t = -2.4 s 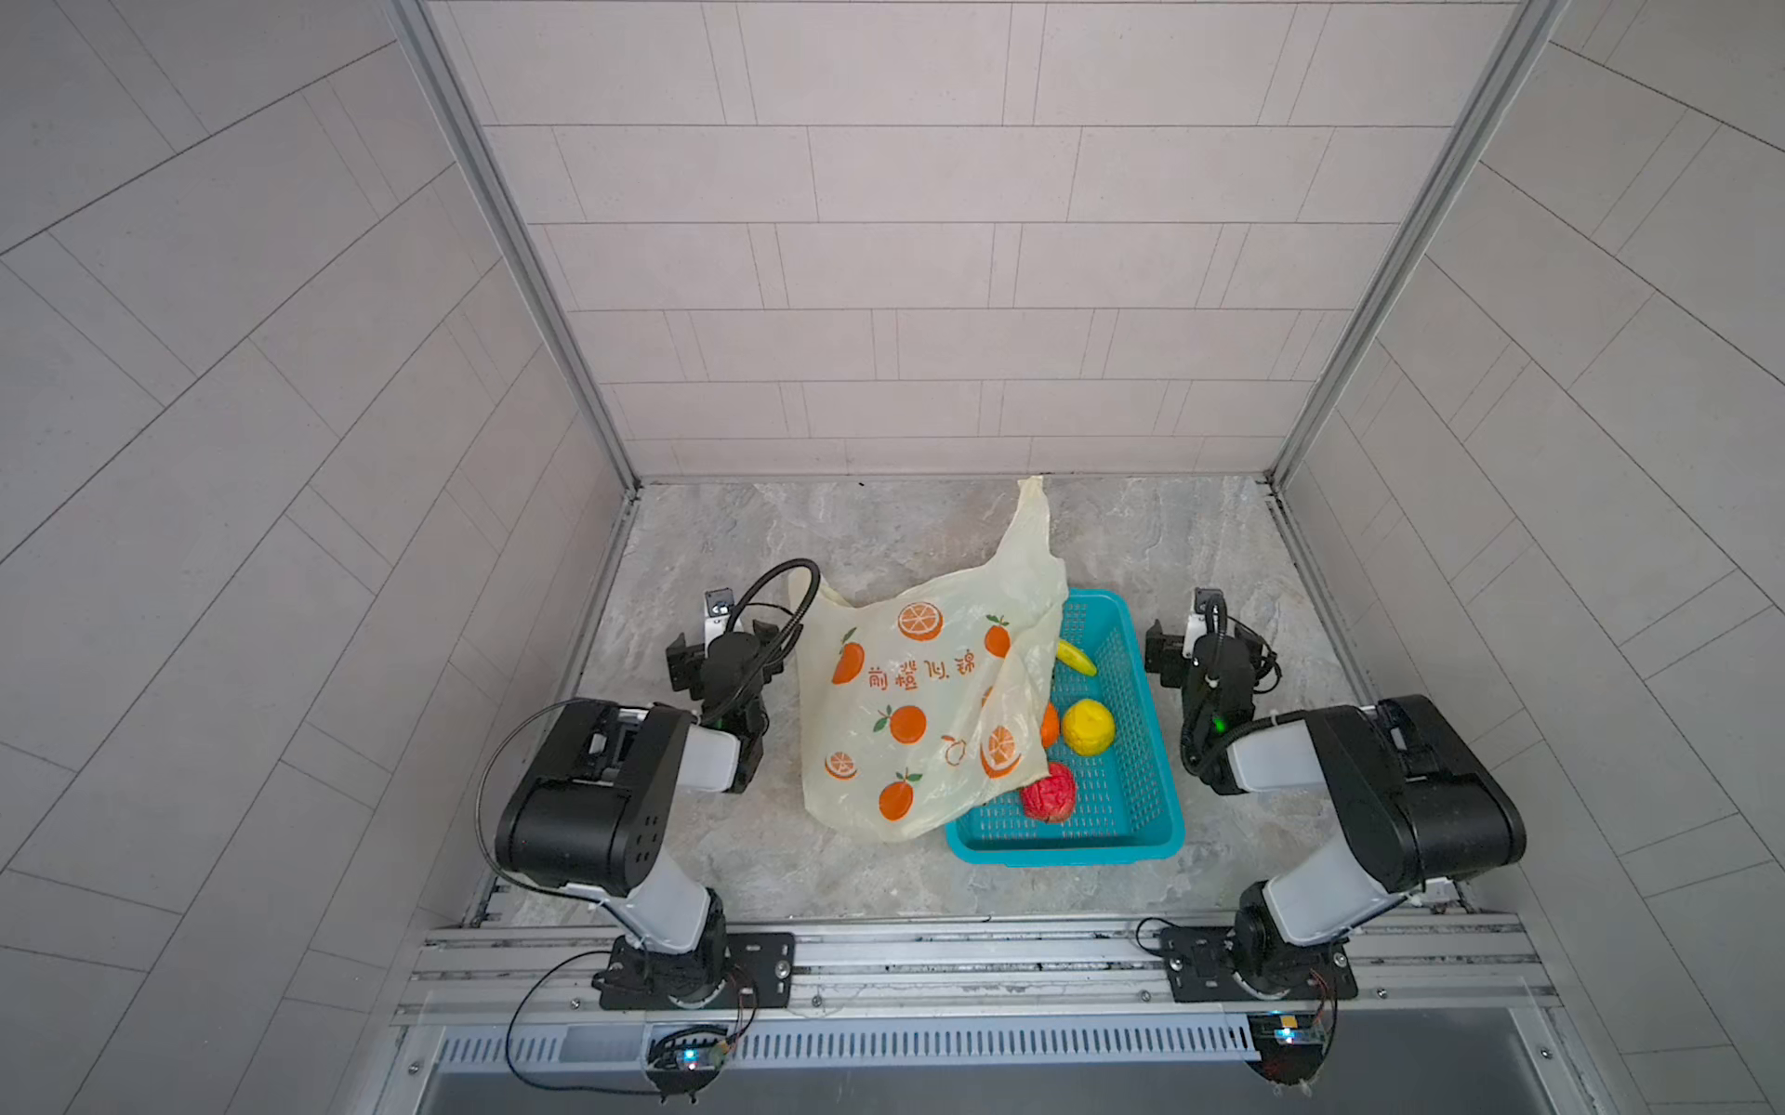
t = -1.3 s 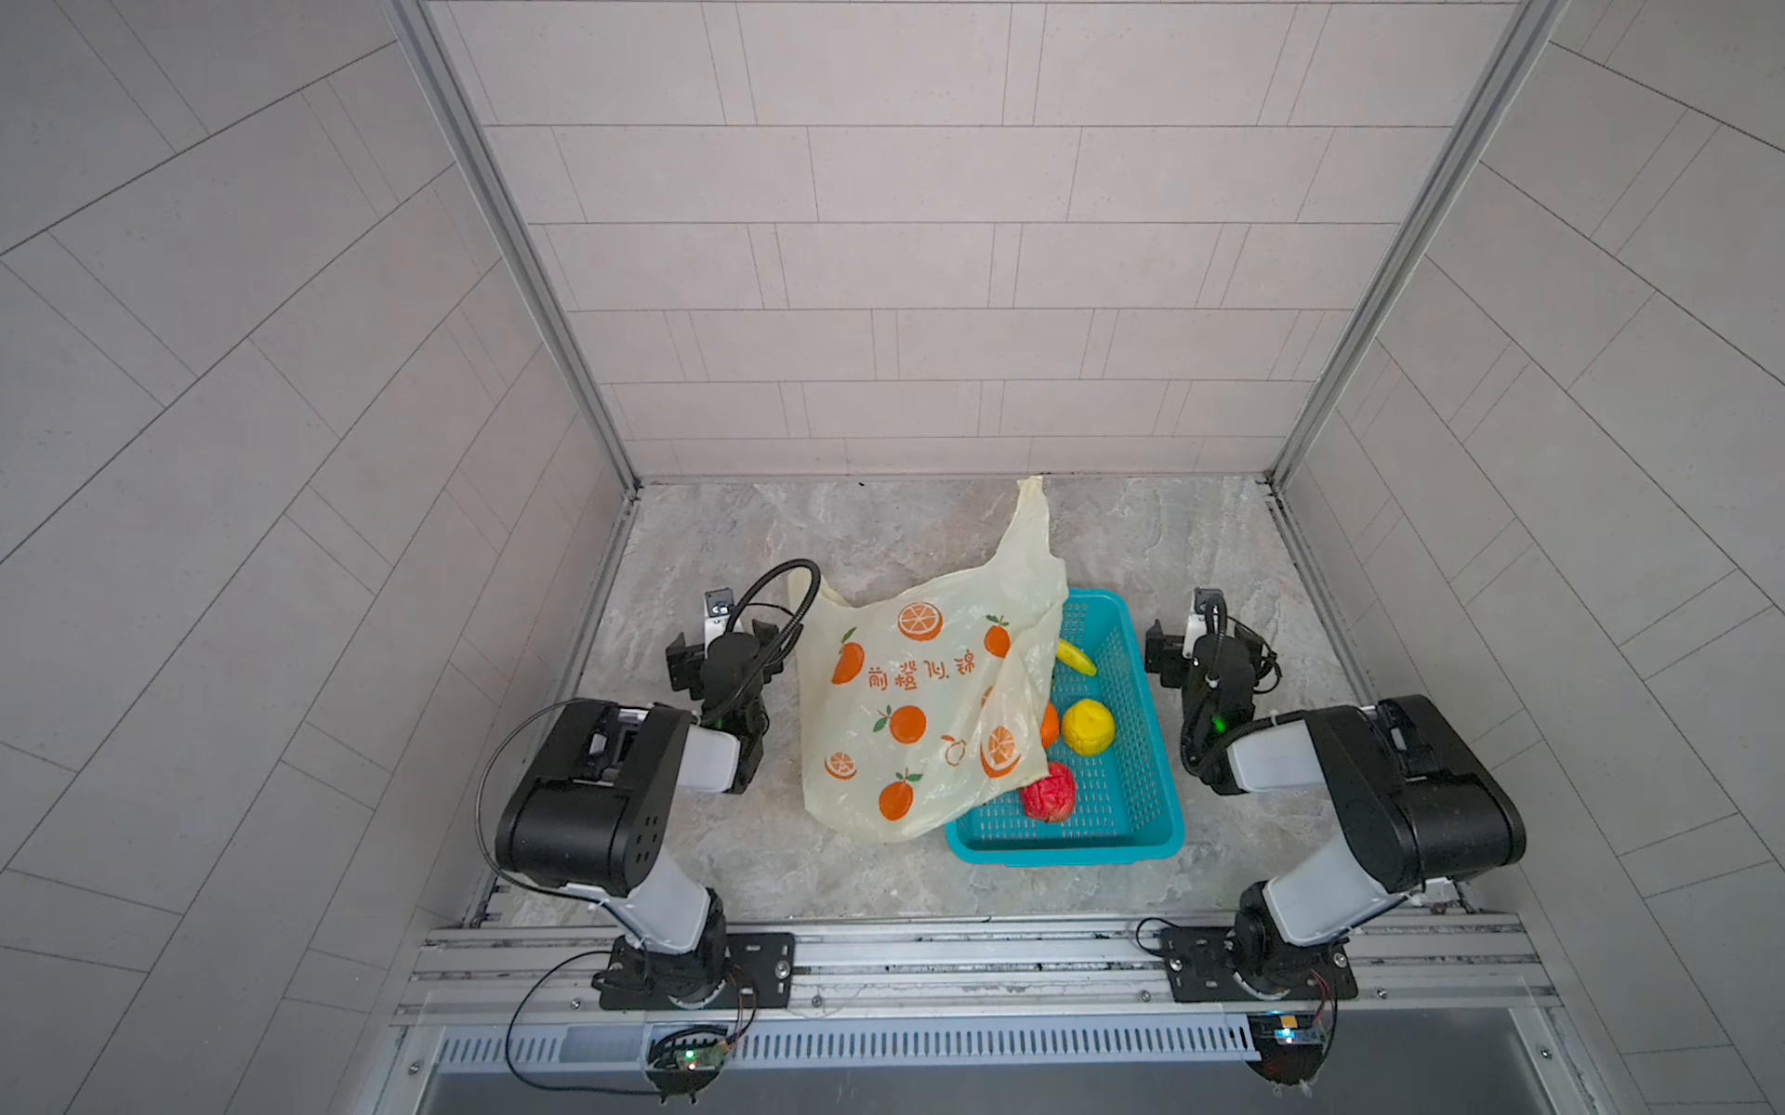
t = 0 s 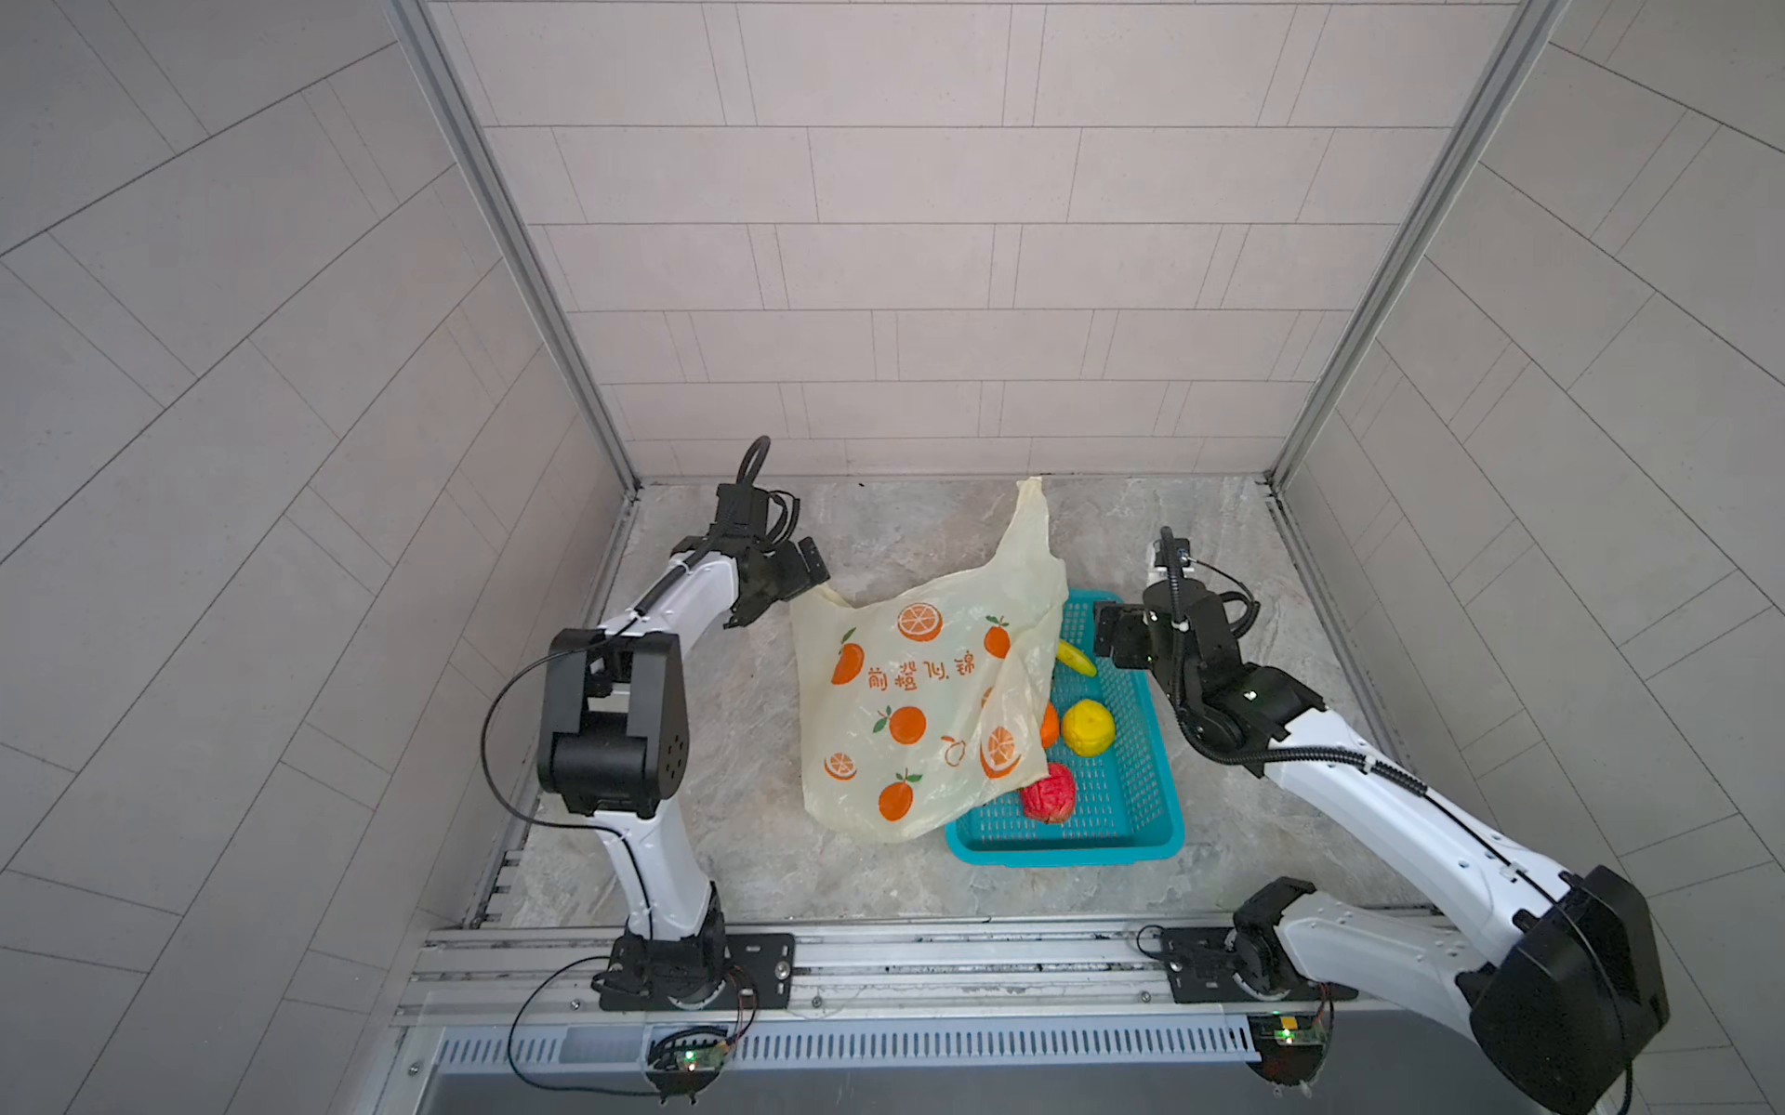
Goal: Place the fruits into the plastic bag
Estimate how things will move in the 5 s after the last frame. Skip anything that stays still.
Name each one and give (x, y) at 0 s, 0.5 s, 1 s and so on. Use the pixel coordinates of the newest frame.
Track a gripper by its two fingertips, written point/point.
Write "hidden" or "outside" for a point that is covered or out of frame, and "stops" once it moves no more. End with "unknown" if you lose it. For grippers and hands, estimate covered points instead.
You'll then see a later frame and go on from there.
cream plastic bag with orange print: (920, 686) (890, 642) (859, 598) (828, 555) (777, 531) (798, 516) (846, 611) (859, 660) (853, 666) (845, 666) (842, 680)
left gripper: (812, 566)/(826, 580) (785, 521)/(798, 536) (758, 477)/(770, 492) (731, 432)/(742, 449) (745, 404)/(753, 421) (830, 399)/(836, 415) (857, 510)/(863, 525) (857, 578)/(865, 588) (848, 592)/(857, 599) (837, 597)/(848, 602) (831, 597)/(842, 602)
right gripper: (1096, 655)/(1099, 610) (1097, 656)/(1098, 610) (1098, 657)/(1097, 610) (1099, 658)/(1096, 610) (1094, 651)/(1089, 603) (1096, 654)/(1092, 607) (1094, 660)/(1089, 612) (1060, 719)/(1052, 673) (1021, 753)/(1025, 707) (982, 778)/(1001, 730) (971, 772)/(999, 736)

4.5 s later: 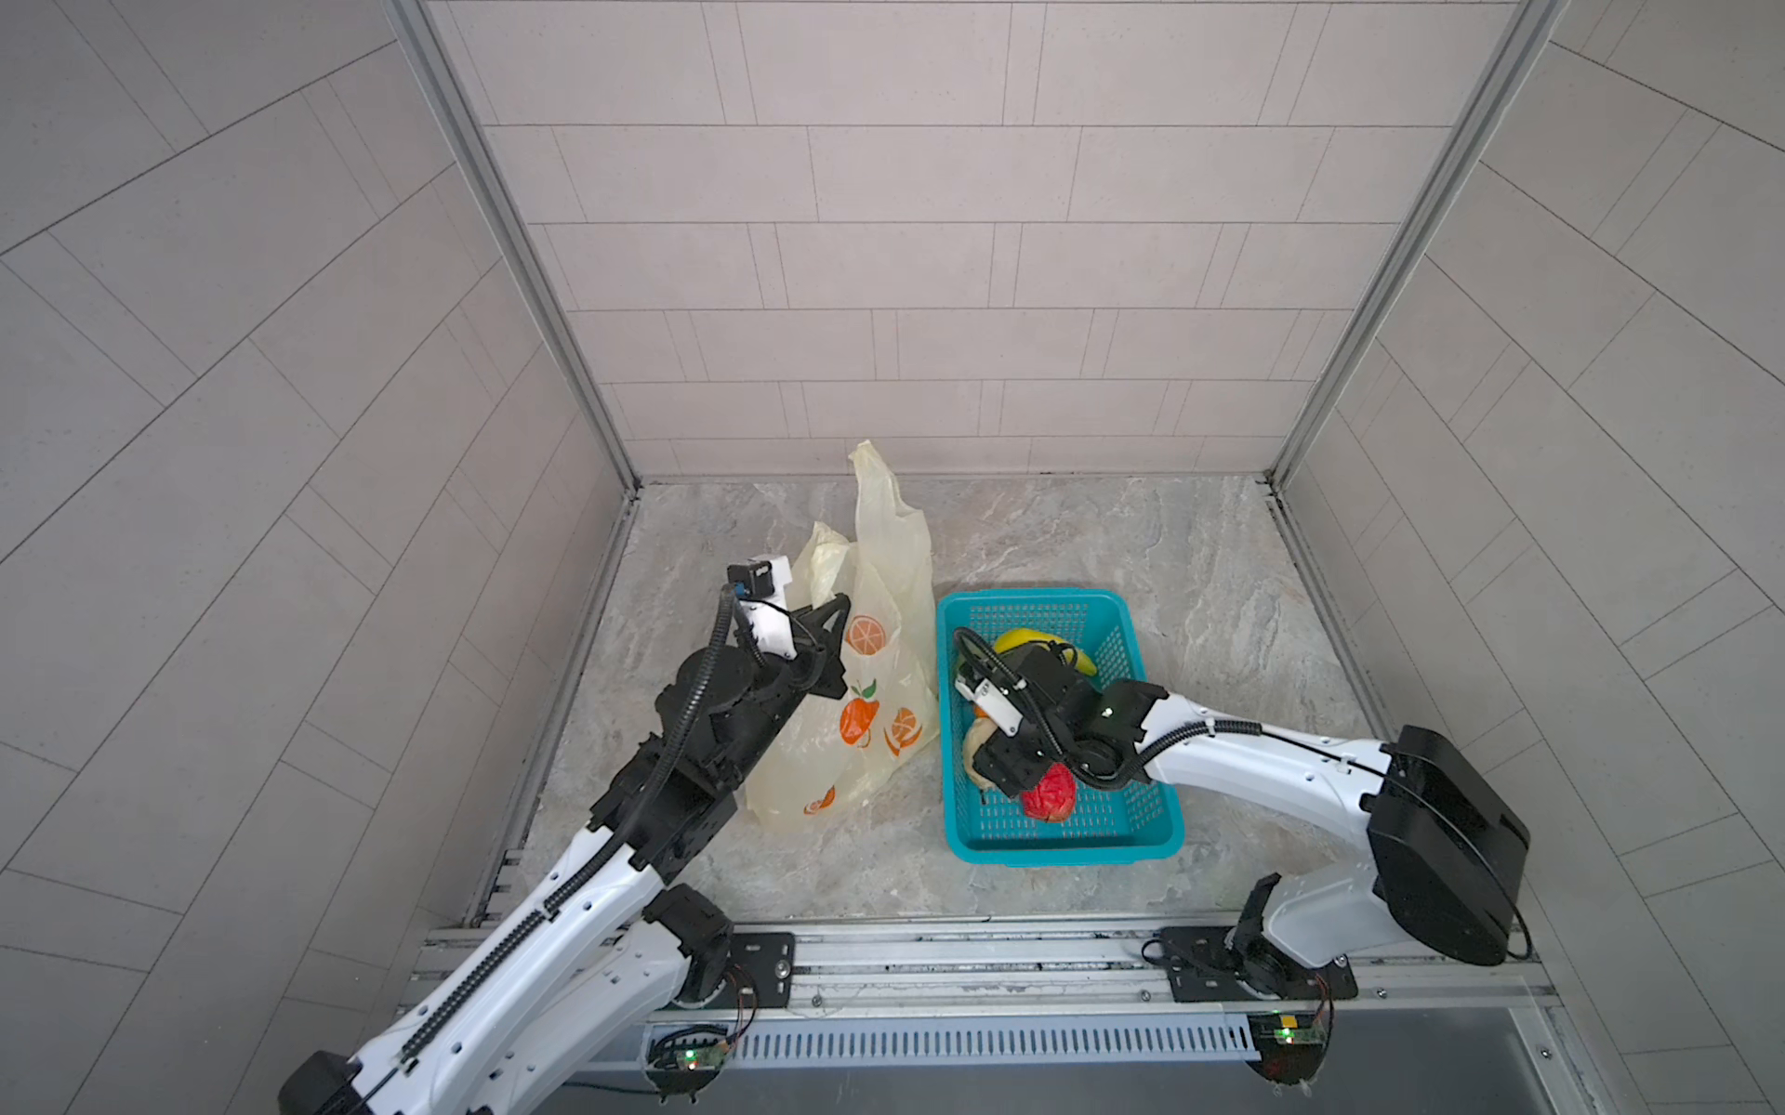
cream plastic bag with orange print: (845, 666) (842, 680) (839, 672) (859, 594) (862, 613) (865, 632) (867, 645) stops
beige pear: (987, 753) (987, 753) (987, 753) (1004, 633) (971, 628) (938, 624) (912, 622) hidden hidden hidden (862, 697)
left gripper: (837, 597)/(848, 602) (831, 597)/(842, 602) (823, 577)/(834, 583) (842, 532)/(853, 538) (837, 561)/(848, 567) (832, 590)/(843, 596) (823, 611)/(835, 617) (813, 628)/(824, 634) (804, 636)/(815, 641) (798, 629)/(809, 632) (796, 624)/(807, 627)
right gripper: (982, 778)/(1001, 730) (971, 772)/(999, 736) (973, 769)/(999, 733) (993, 655)/(1021, 616) (959, 650)/(991, 614) (924, 644)/(961, 612) (893, 649)/(933, 616) (880, 674)/(915, 642) (904, 694)/(936, 663) (982, 706)/(1019, 677) (1029, 728)/(1068, 702)

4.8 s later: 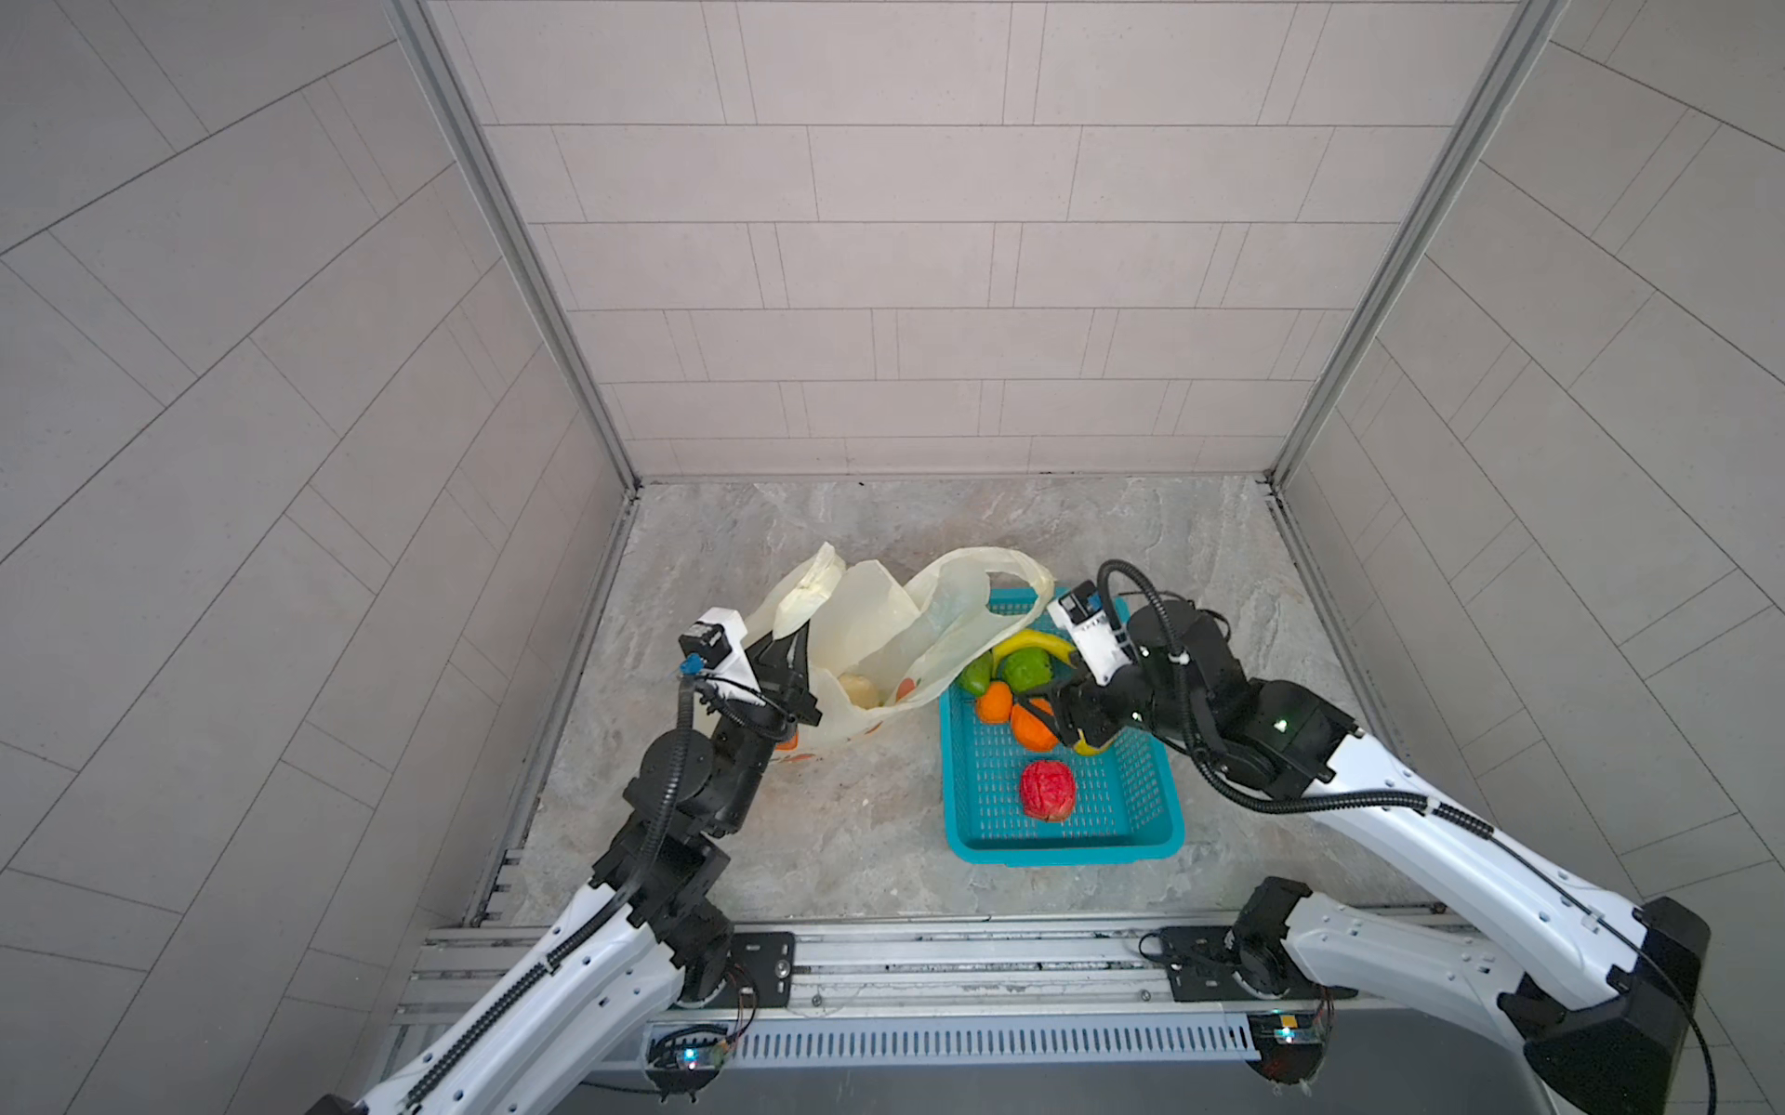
red fruit: (1046, 792) hidden hidden hidden (1005, 708) (900, 640) (867, 689) hidden (909, 736) stops
right gripper: (1029, 714)/(1068, 686) (1028, 748)/(1067, 725) (1027, 783)/(1066, 765) (1019, 775)/(1058, 752) (985, 725)/(1024, 694) (882, 658)/(920, 625) (856, 702)/(887, 672) (862, 683)/(901, 655) (1093, 608)/(1074, 566) (1088, 718)/(1083, 678) (1077, 736)/(1089, 700)

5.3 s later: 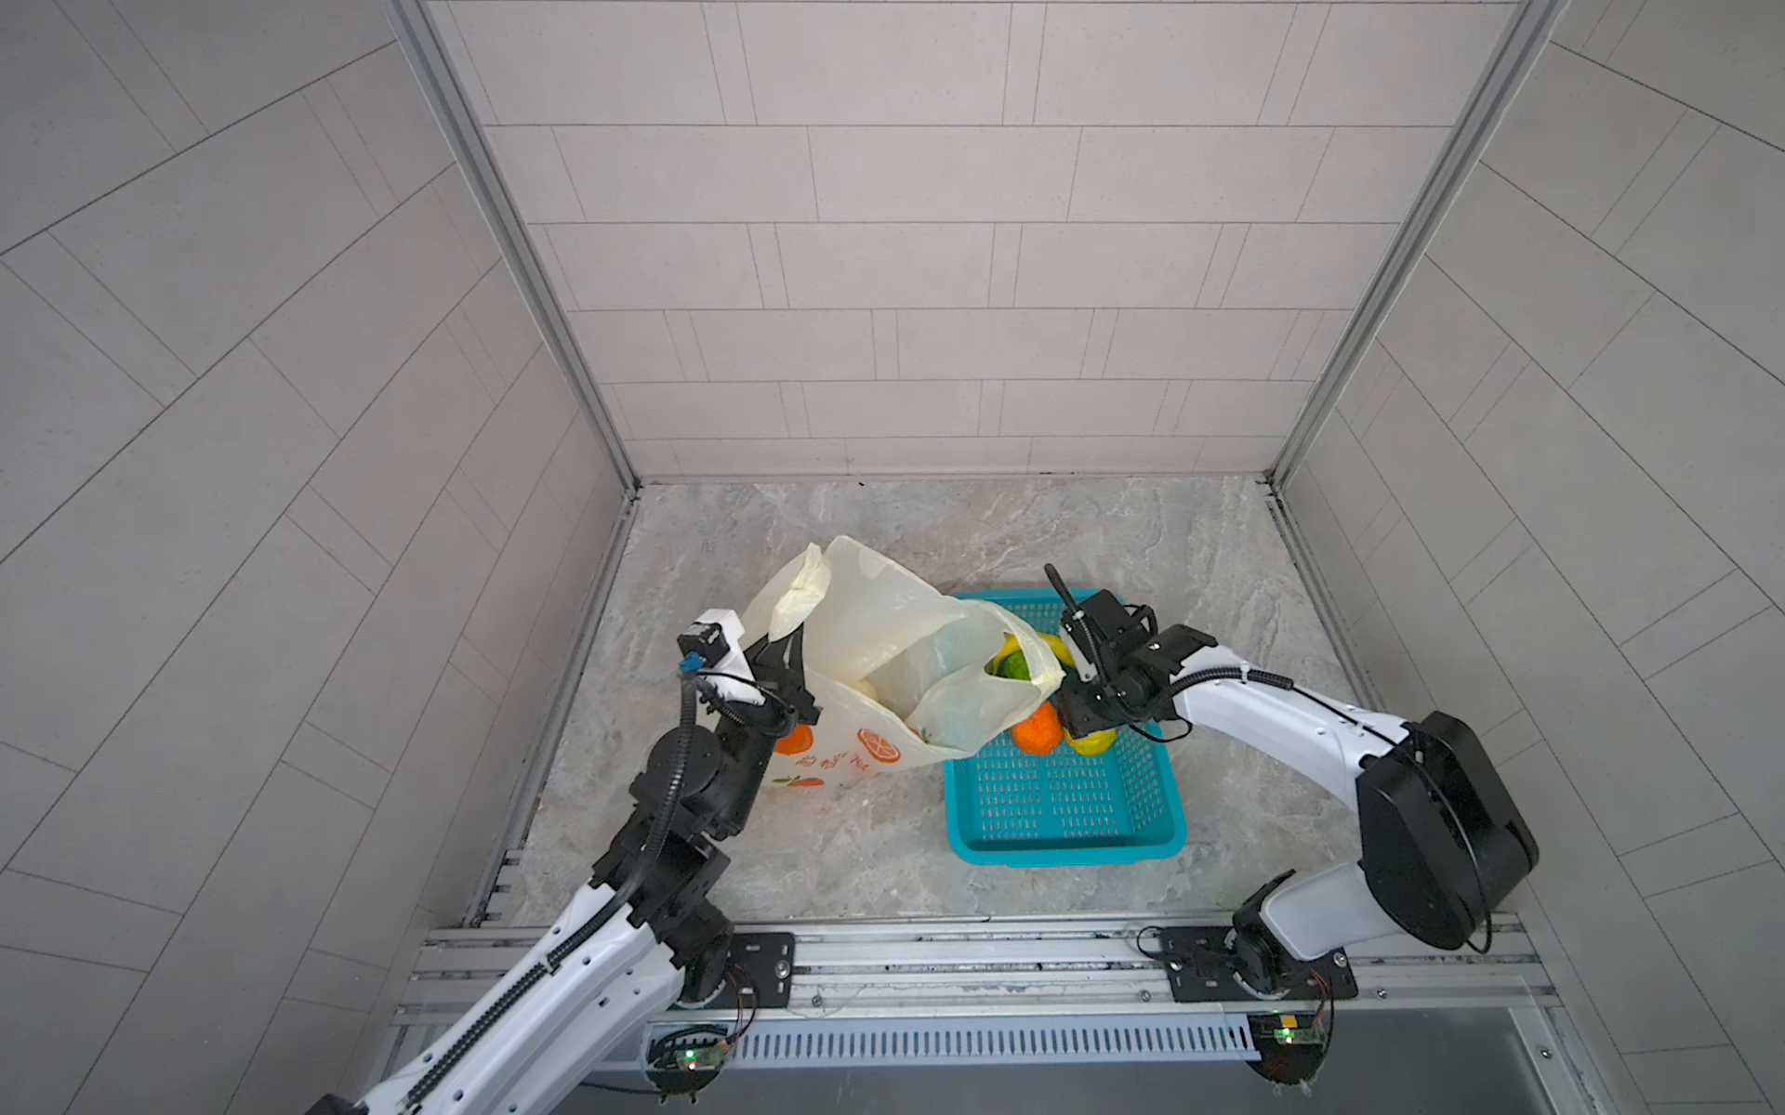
yellow lemon: (1090, 728) (1090, 730) (982, 693) (873, 655) (901, 672) (895, 697) stops
large orange: (1035, 728) (1035, 733) (1035, 733) (1035, 733) (1035, 733) (1035, 733) (1035, 733) (1035, 733) (1035, 733) (1037, 731) (1068, 664)
right gripper: (1074, 736)/(1096, 705) (1074, 739)/(1099, 708) (966, 698)/(996, 670) (859, 658)/(892, 633) (887, 647)/(923, 627) (923, 591)/(957, 572) (1104, 644)/(1096, 608) (1029, 717)/(1054, 691) (1018, 743)/(1049, 715) (1020, 744)/(1049, 714) (1051, 678)/(1074, 644)

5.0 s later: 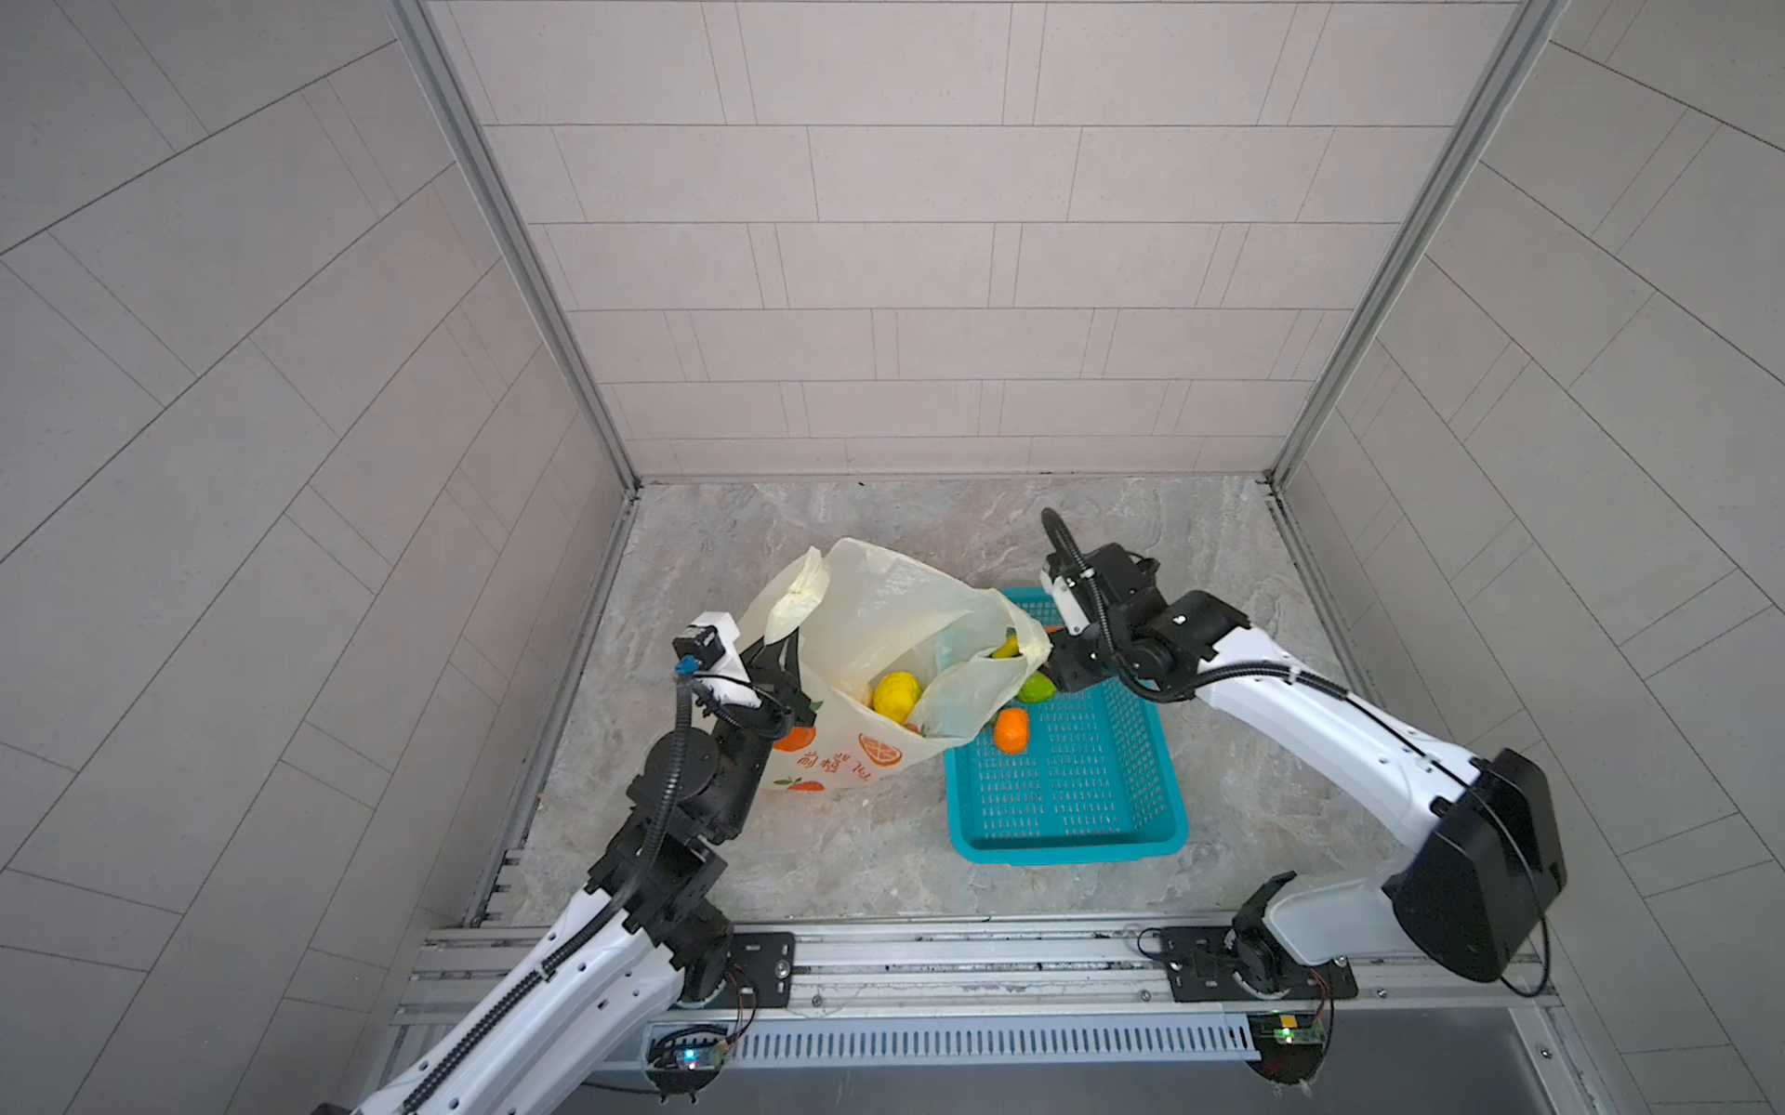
large orange: (1068, 663) (904, 610) (884, 730) (893, 742) stops
bumpy green fruit: (1035, 680) (1043, 714) (1043, 691) (1050, 689) (1052, 689) (1052, 689) (1044, 663) (1023, 585) (934, 599) (870, 659) (866, 698)
right gripper: (1052, 677)/(1074, 644) (884, 630)/(923, 594) (848, 744)/(887, 714) (925, 612)/(966, 593) (1066, 624)/(1054, 585) (1043, 688)/(1051, 648) (1030, 672)/(1051, 637) (1009, 596)/(1040, 568) (919, 610)/(953, 581) (890, 616)/(925, 591) (952, 553)/(991, 540)

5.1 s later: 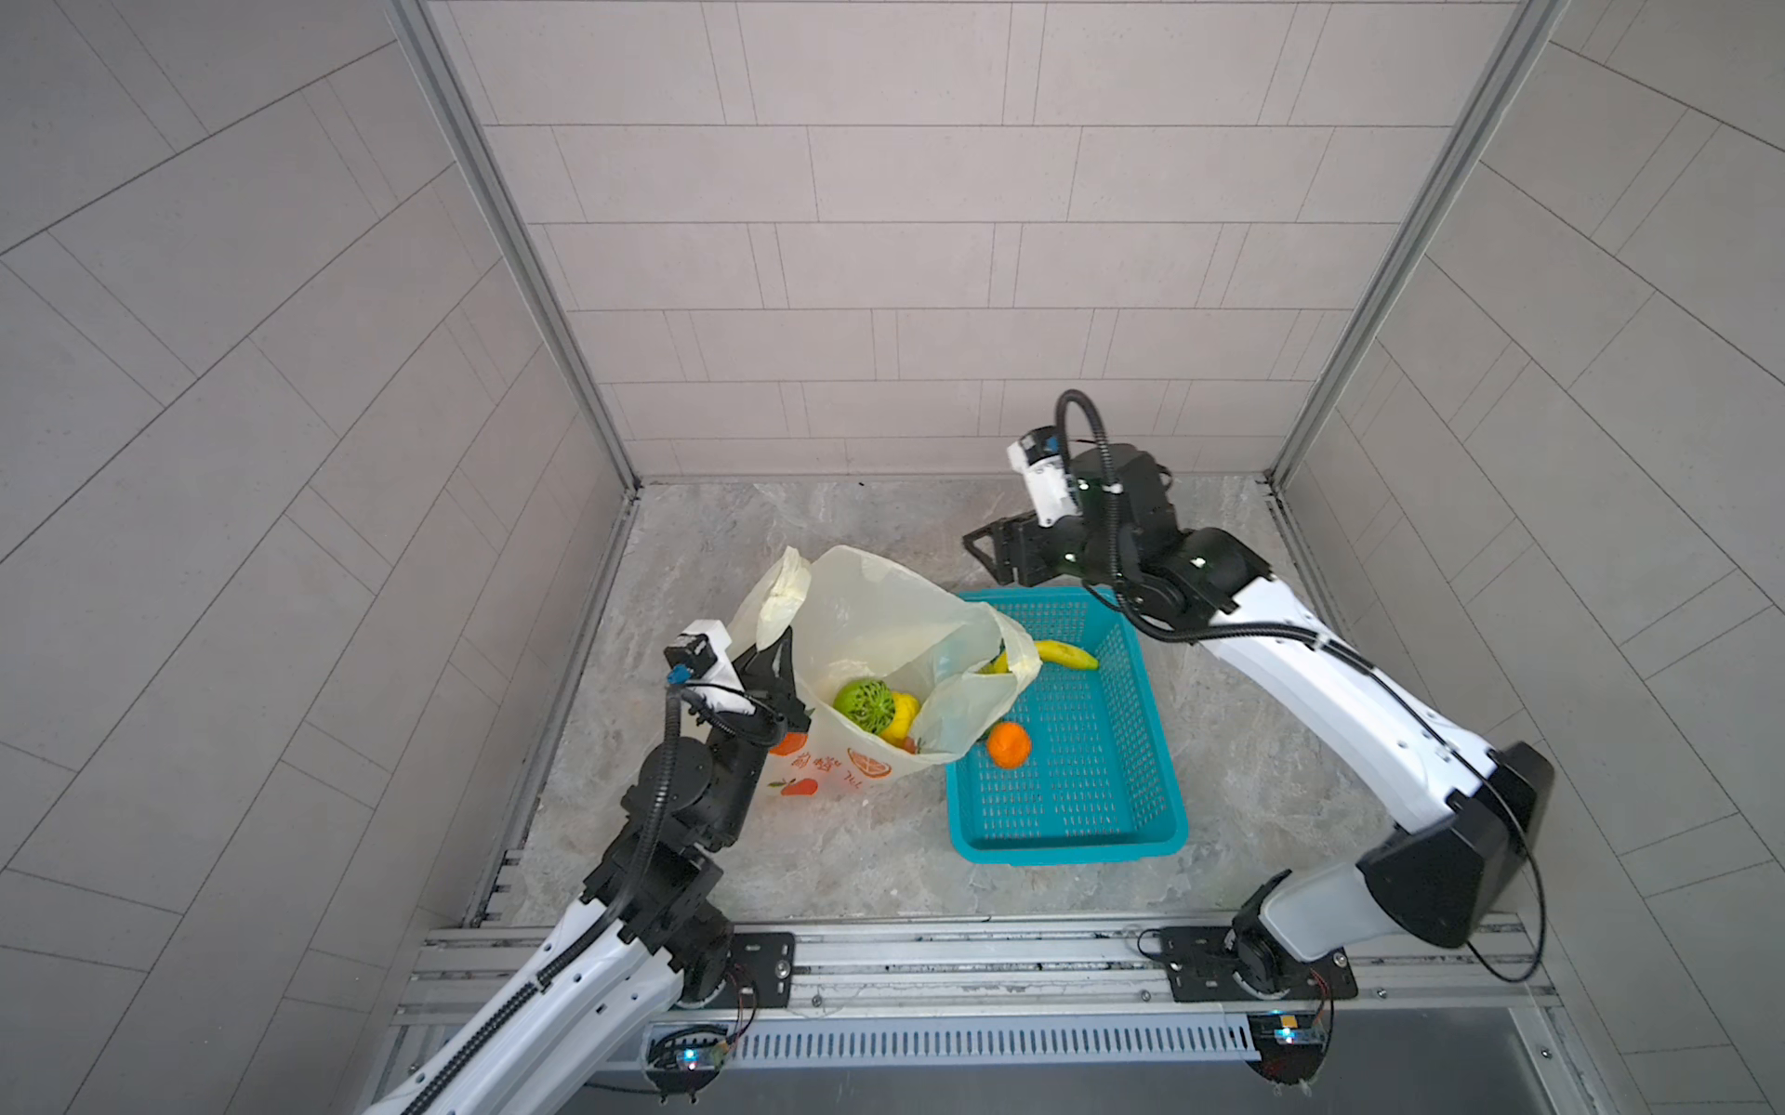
small tangerine: (1010, 744) (1010, 744) (1010, 744) (1010, 744) (1016, 595) (881, 608) hidden (831, 711) stops
right gripper: (965, 541)/(1004, 530) (1059, 658)/(1057, 627) (990, 750)/(1024, 728) (995, 750)/(1024, 730) (998, 605)/(1030, 583) (855, 631)/(889, 611) (825, 678)/(860, 691) (934, 581)/(971, 592) (1030, 647)/(1028, 619) (973, 716)/(1001, 692) (979, 716)/(1007, 694)

